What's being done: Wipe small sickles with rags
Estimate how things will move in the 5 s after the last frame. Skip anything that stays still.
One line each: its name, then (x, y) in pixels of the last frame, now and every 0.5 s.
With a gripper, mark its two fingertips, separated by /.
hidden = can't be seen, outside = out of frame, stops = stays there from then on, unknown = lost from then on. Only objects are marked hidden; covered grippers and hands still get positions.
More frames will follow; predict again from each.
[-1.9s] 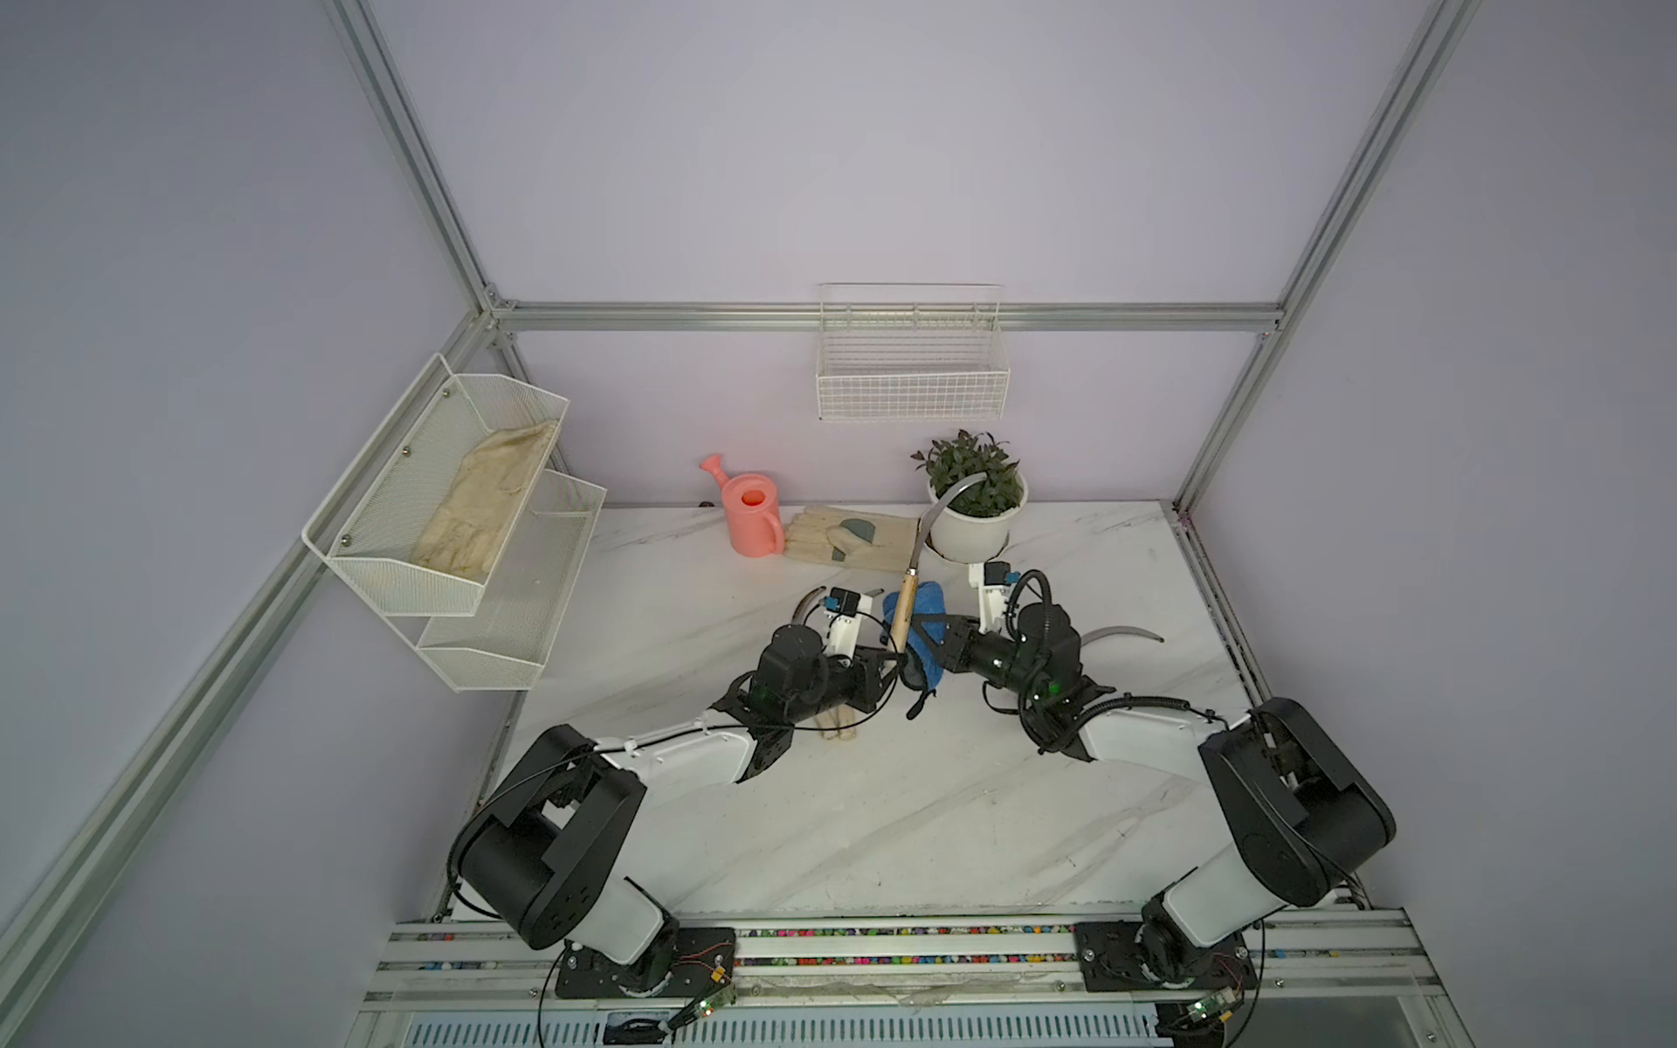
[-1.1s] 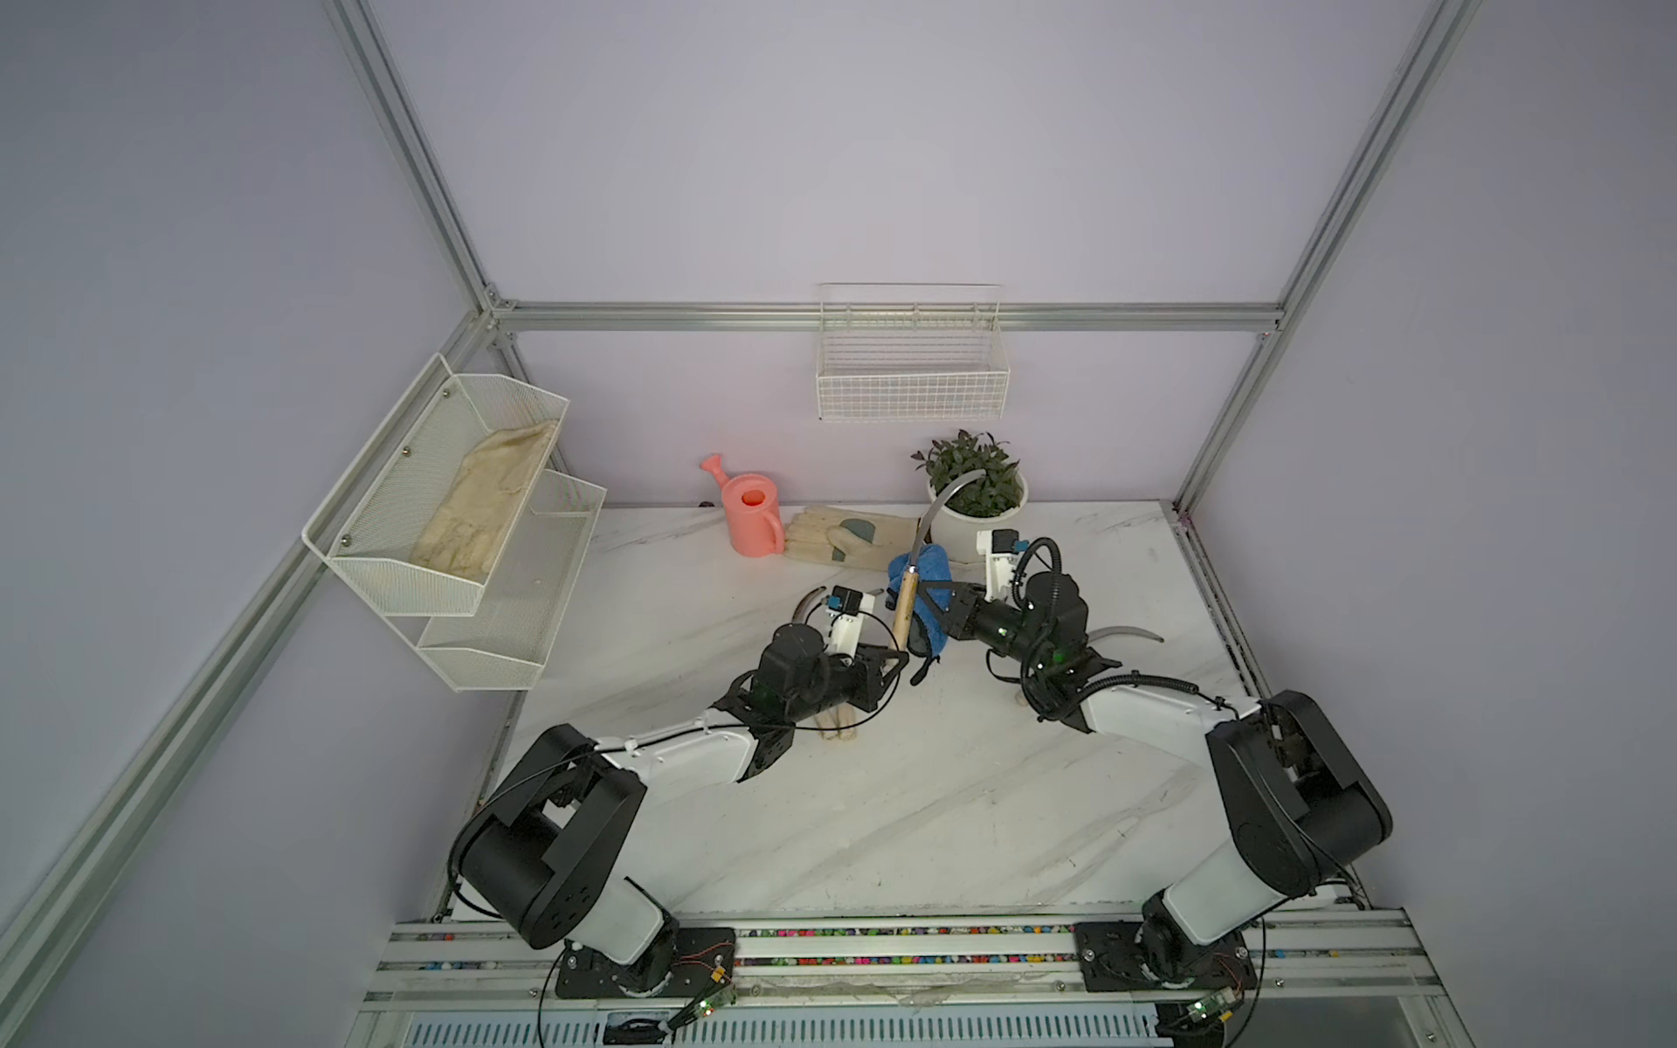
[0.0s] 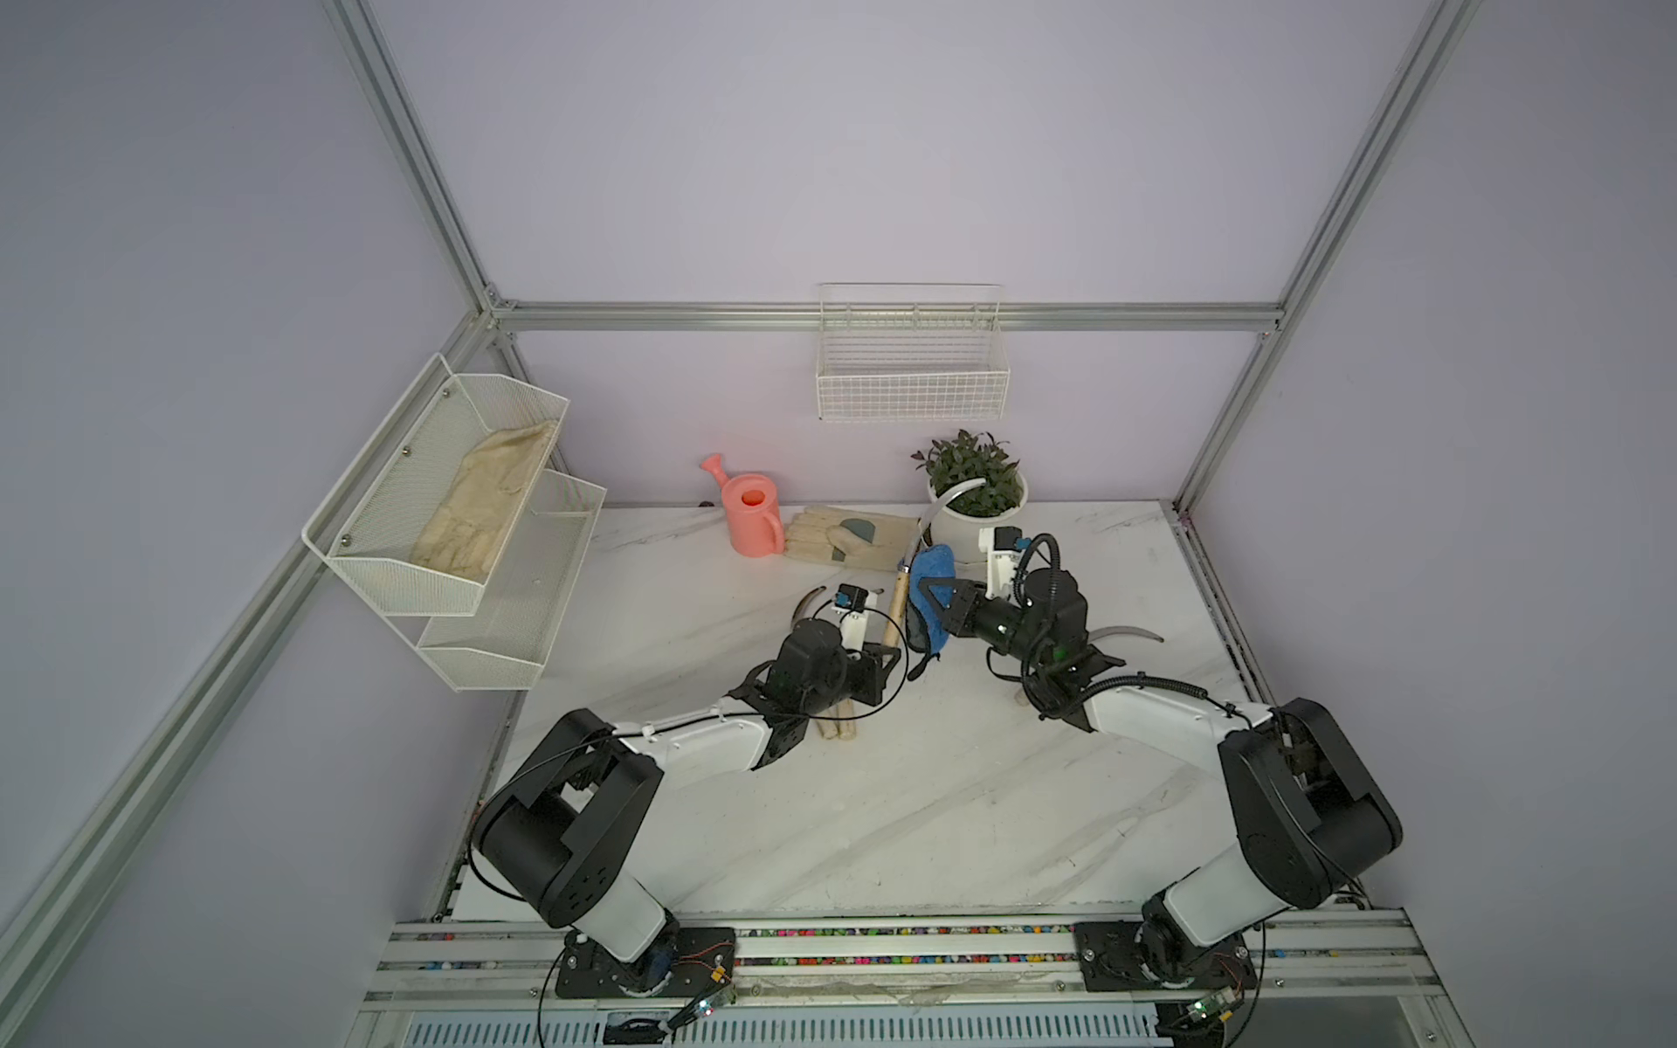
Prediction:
blue rag with black trim: (930, 597) (917, 642) (923, 651) (955, 594) (943, 595) (952, 570) (974, 532) (983, 525) (970, 546) (996, 525) (957, 565)
small sickle with wooden handle: (917, 555) (915, 559) (923, 564) (950, 578) (955, 582) (950, 570) (949, 566) (945, 567) stops
robot's left gripper: (887, 651)/(898, 654) (887, 660)/(898, 663) (893, 660)/(903, 662) (910, 670)/(918, 674) (916, 674)/(923, 677) (920, 667)/(928, 670) (916, 665)/(924, 669) (910, 673)/(919, 676) stops
robot's right gripper: (920, 583)/(925, 584) (912, 642)/(917, 643) (918, 635)/(923, 636) (952, 577)/(955, 578) (941, 591)/(945, 592) (950, 565)/(953, 565) (988, 503)/(991, 504) (972, 528)/(975, 529) (951, 555)/(954, 557) (1006, 502)/(1009, 503) (950, 552)/(953, 553)

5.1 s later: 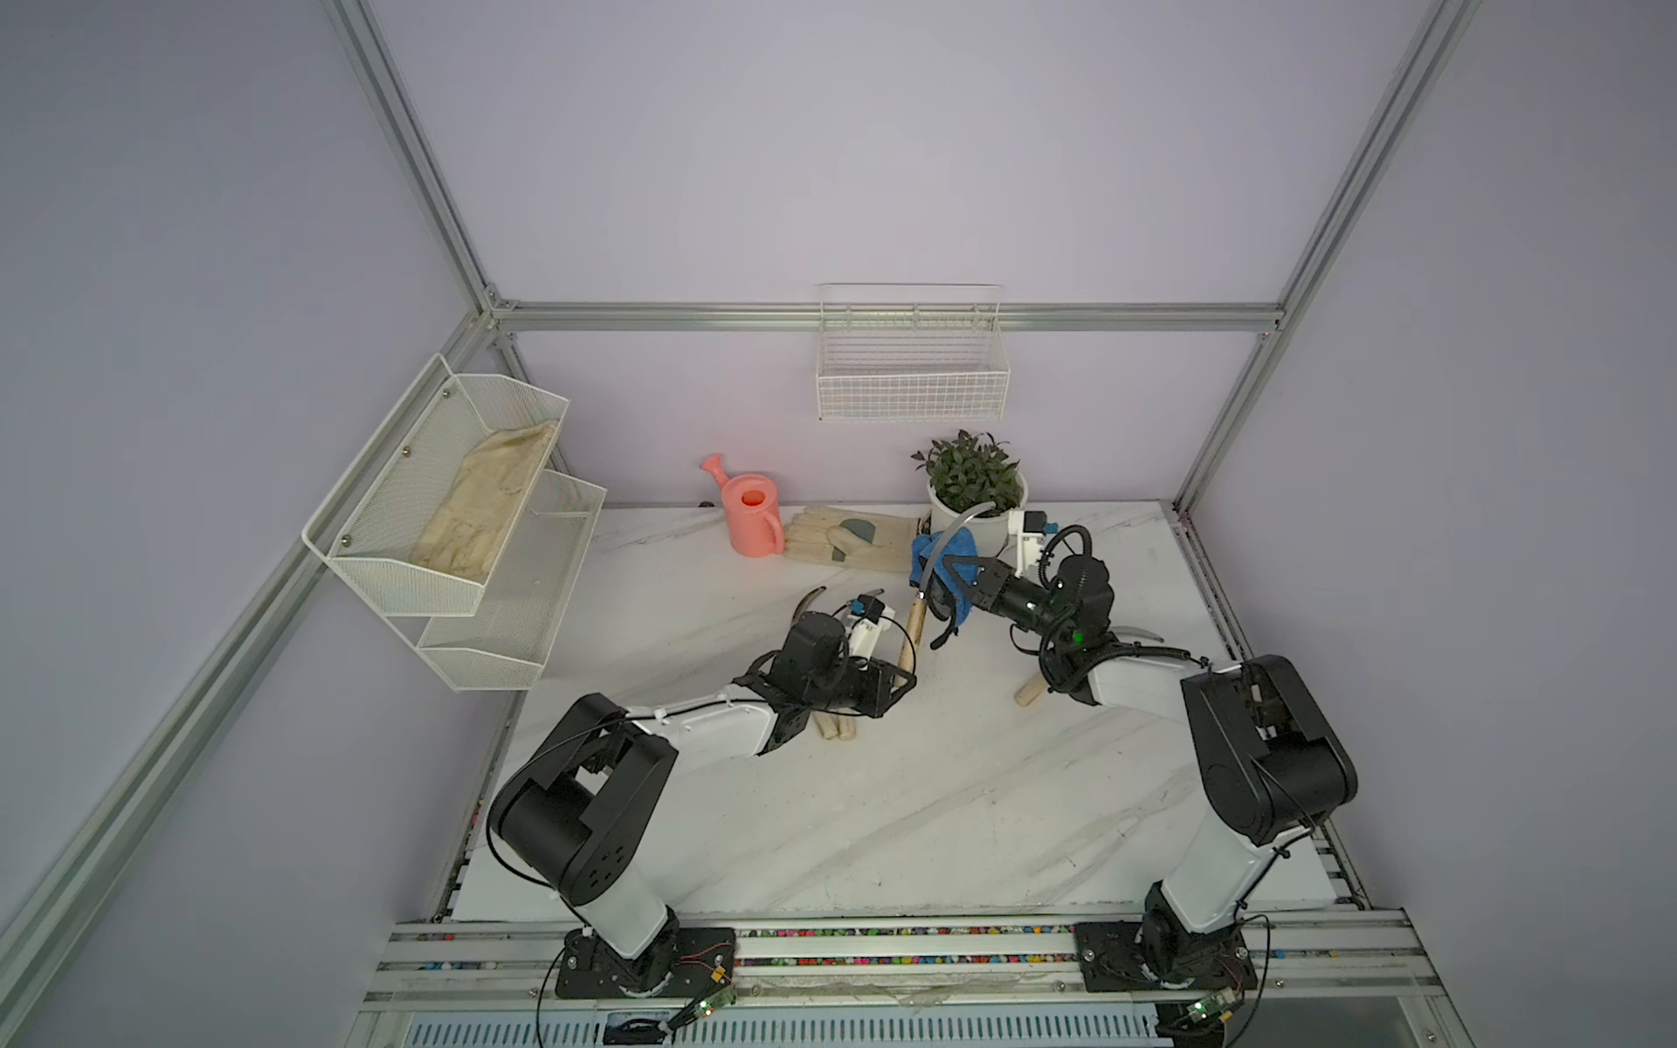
blue rag with black trim: (946, 576) (967, 550) (980, 542) (981, 584) (1044, 586) (1071, 615) (1069, 621) (1033, 610) (1028, 599) (1035, 585) (1045, 576)
small sickle with wooden handle: (935, 574) (938, 571) (943, 571) (935, 583) (940, 597) (982, 612) (1007, 631) (1030, 639) stops
robot's left gripper: (905, 678)/(914, 681) (907, 673)/(916, 676) (909, 674)/(918, 678) (907, 678)/(916, 681) (896, 679)/(907, 683) (925, 678)/(935, 685) (948, 677)/(957, 685) (968, 683)/(976, 692) (973, 671)/(994, 693) (963, 639)/(1014, 675) (884, 628)/(950, 652)
robot's right gripper: (945, 559)/(948, 560) (969, 535)/(972, 537) (978, 531)/(981, 532) (935, 582)/(939, 582) (1048, 574)/(1052, 576) (1077, 597)/(1081, 600) (1069, 605)/(1075, 608) (1030, 600)/(1035, 604) (1022, 594)/(1027, 597) (1033, 566)/(1039, 570) (1046, 563)/(1051, 566)

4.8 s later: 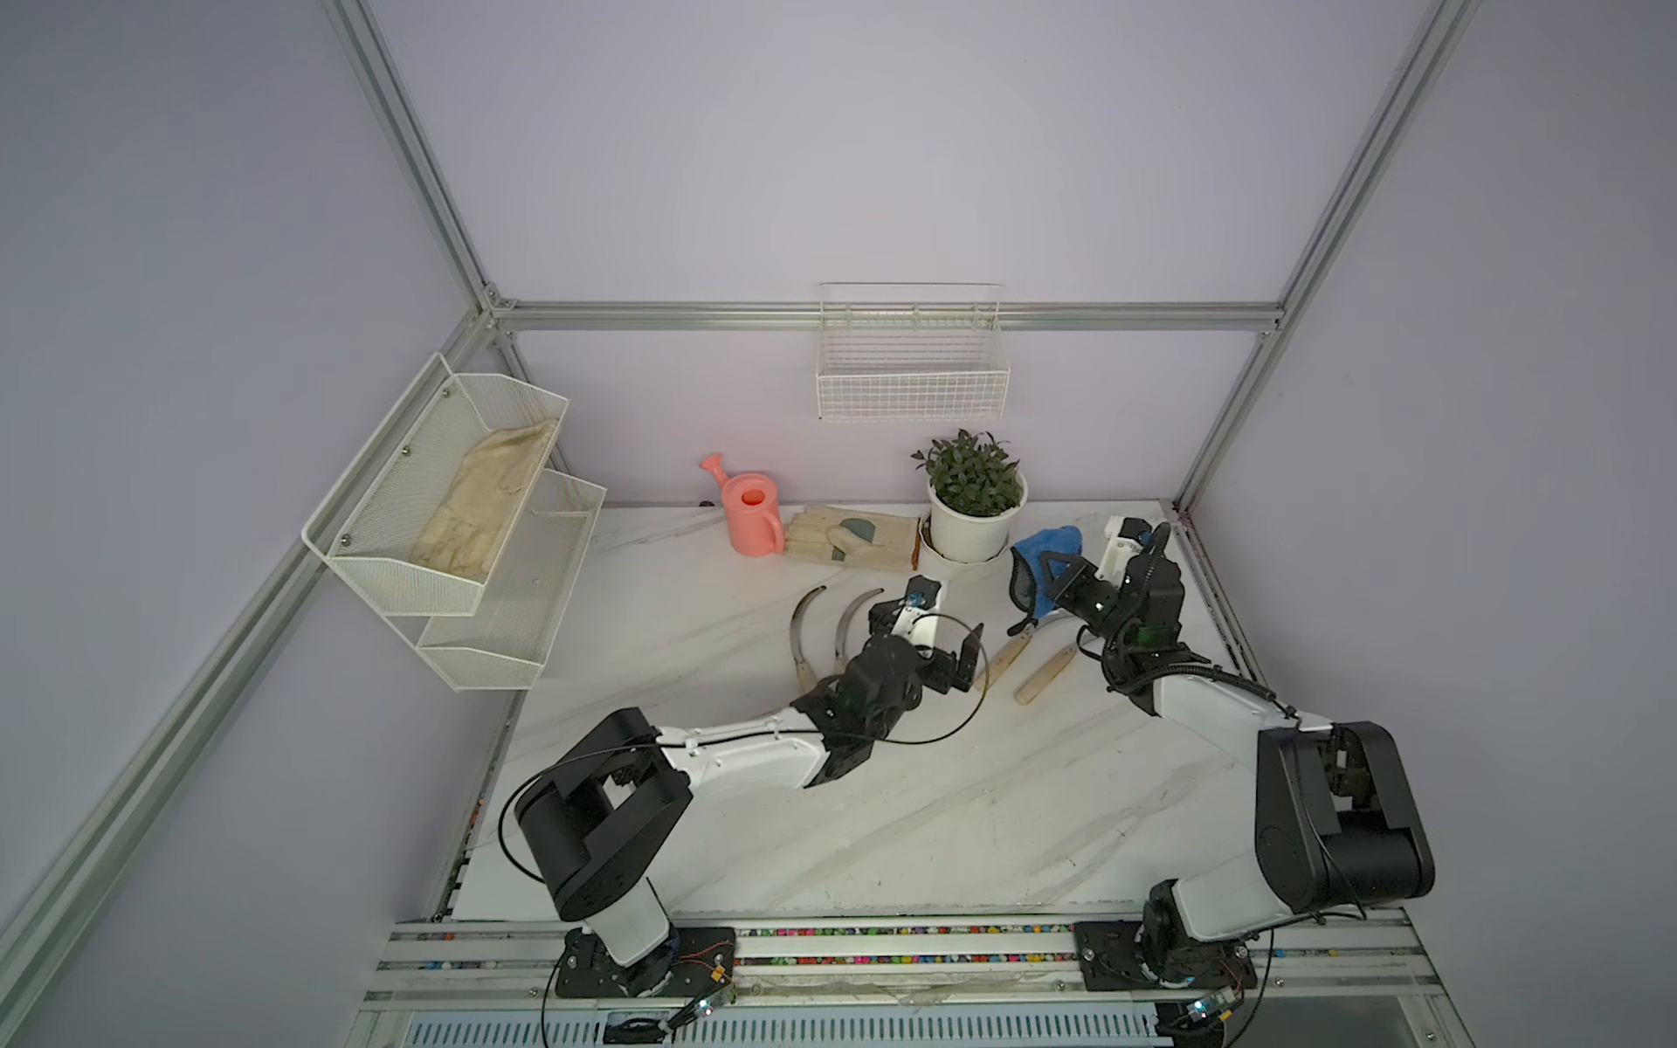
blue rag with black trim: (1043, 571) (1048, 584) (1039, 591) (1036, 601) (1035, 608) (1033, 610) (1031, 610) (1030, 610) (982, 627) (915, 634) (890, 639)
small sickle with wooden handle: (849, 660) (849, 660) (849, 660) (849, 660) (849, 659) (849, 658) (852, 658) (860, 658) (879, 641) (894, 637) (879, 647)
robot's left gripper: (916, 601)/(981, 628) (858, 641)/(926, 659) (850, 728)/(892, 733) (838, 740)/(880, 743) (843, 729)/(882, 731) (842, 720)/(868, 720) (849, 724)/(868, 724) (852, 723)/(865, 723) (855, 712)/(869, 715) (872, 685)/(885, 691) (856, 670)/(869, 678)
robot's right gripper: (1045, 555)/(1050, 559) (1048, 567)/(1053, 570) (1036, 574)/(1042, 576) (1036, 585)/(1043, 587) (1030, 595)/(1036, 597) (1032, 595)/(1038, 597) (1029, 596)/(1035, 598) (1026, 597)/(1033, 599) (987, 616)/(993, 617) (905, 624)/(911, 622) (886, 624)/(893, 623)

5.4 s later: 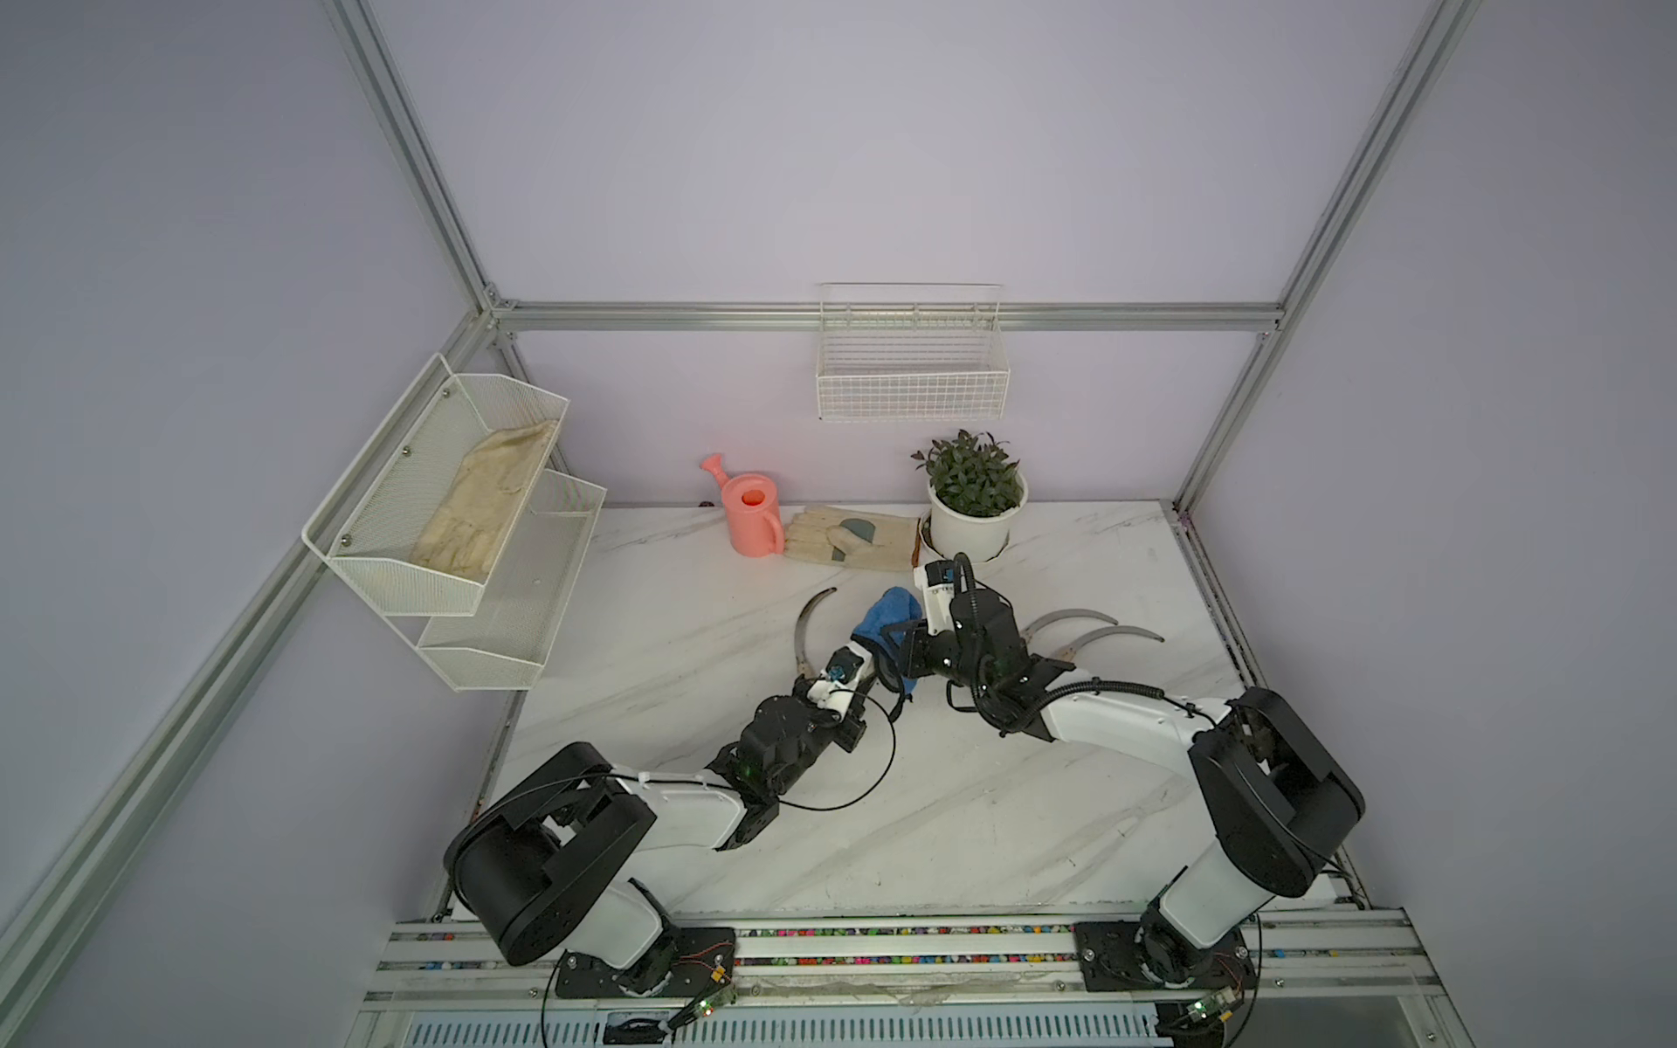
blue rag with black trim: (888, 639) (857, 647) (886, 642) (854, 645) (852, 647) (846, 643) (855, 640) (867, 638) (870, 639) (878, 637) (975, 626)
robot's right gripper: (882, 631)/(889, 630) (849, 646)/(856, 643) (880, 638)/(887, 637) (848, 640)/(855, 638) (851, 641)/(858, 640) (867, 630)/(874, 629) (836, 644)/(842, 642) (864, 632)/(870, 631) (842, 640)/(848, 638) (871, 629)/(878, 628) (974, 614)/(979, 616)

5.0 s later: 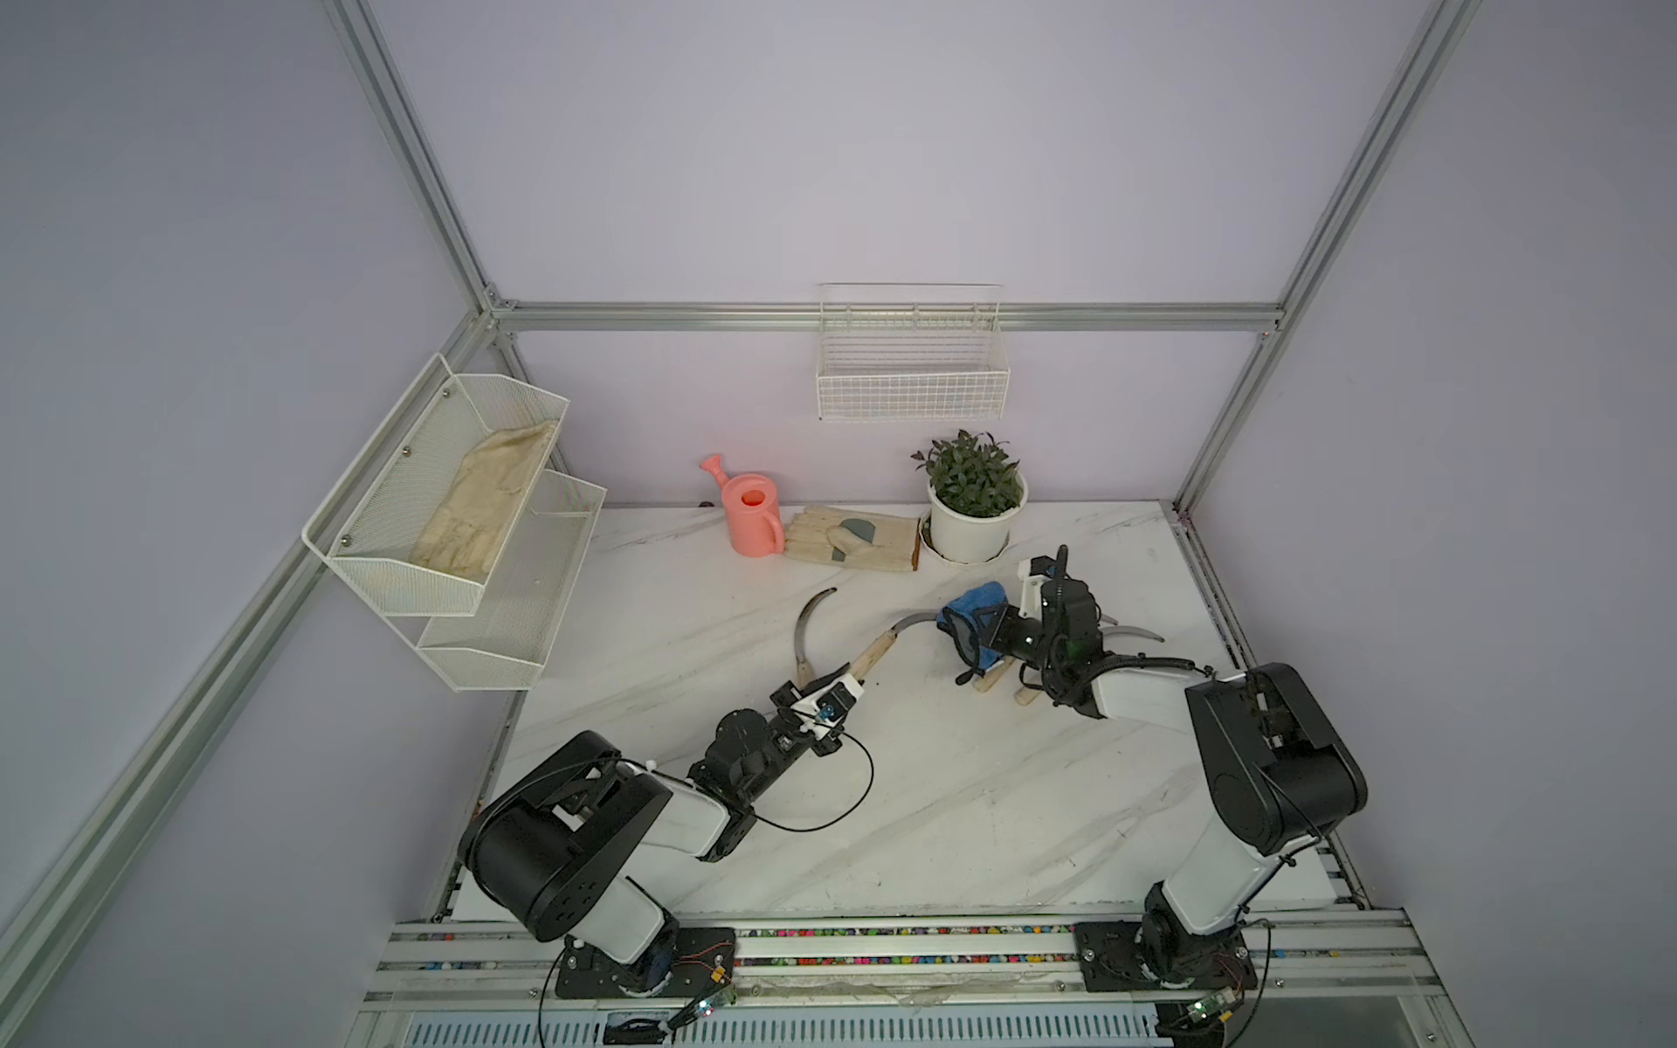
blue rag with black trim: (975, 626) (953, 626) (904, 624) (908, 617) (914, 615) (908, 620) (919, 616) (917, 620) (914, 624) (918, 626) (932, 626)
small sickle with wooden handle: (886, 647) (888, 651) (883, 649) (880, 645) (879, 645) (876, 645) (875, 642) (870, 642) (865, 642) (858, 640) (849, 635)
robot's right gripper: (974, 614)/(980, 616) (955, 613)/(960, 615) (892, 617)/(897, 617) (895, 610)/(900, 611) (926, 607)/(931, 609) (875, 615)/(881, 615) (929, 613)/(935, 615) (885, 625)/(891, 625) (910, 630)/(916, 631) (891, 633)/(898, 633) (869, 634)/(876, 633)

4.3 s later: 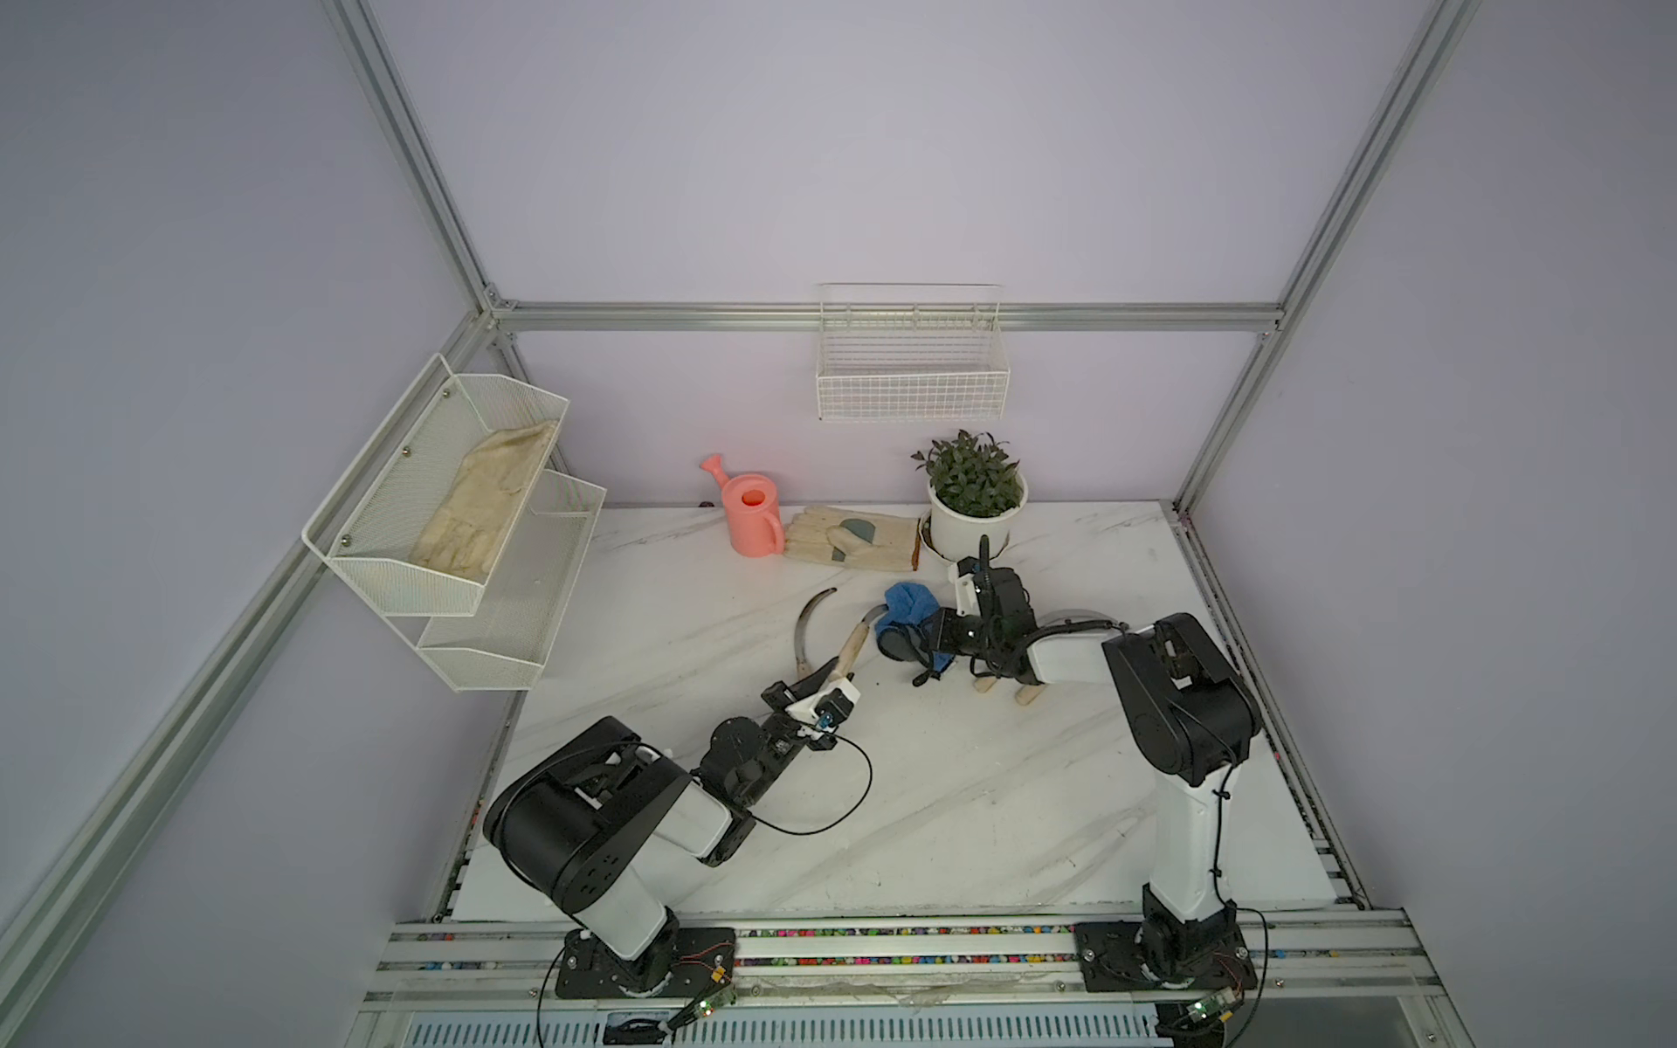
blue rag with black trim: (912, 626) (926, 626) (940, 626) (945, 627) (890, 658) (884, 630) (884, 607) (887, 604) (891, 599) (896, 593) (885, 627)
small sickle with wooden handle: (862, 642) (853, 637) (843, 632) (836, 621) (868, 617) (872, 593) (875, 566) (878, 553) stops
robot's left gripper: (841, 663)/(851, 674) (839, 654)/(849, 664) (827, 658)/(838, 667) (806, 614)/(820, 618) (847, 625)/(859, 628) (849, 625)/(860, 626) (853, 631)/(864, 631) (865, 634)/(876, 634) (877, 640)/(887, 639) (891, 638)/(900, 638) (898, 636)/(906, 637)
robot's right gripper: (918, 626)/(924, 627) (867, 627)/(874, 625) (927, 627)/(933, 628) (949, 609)/(957, 609) (890, 654)/(897, 653) (872, 617)/(879, 616) (867, 605)/(874, 603) (873, 603)/(880, 602) (883, 606)/(891, 604) (883, 591)/(891, 589) (905, 615)/(912, 615)

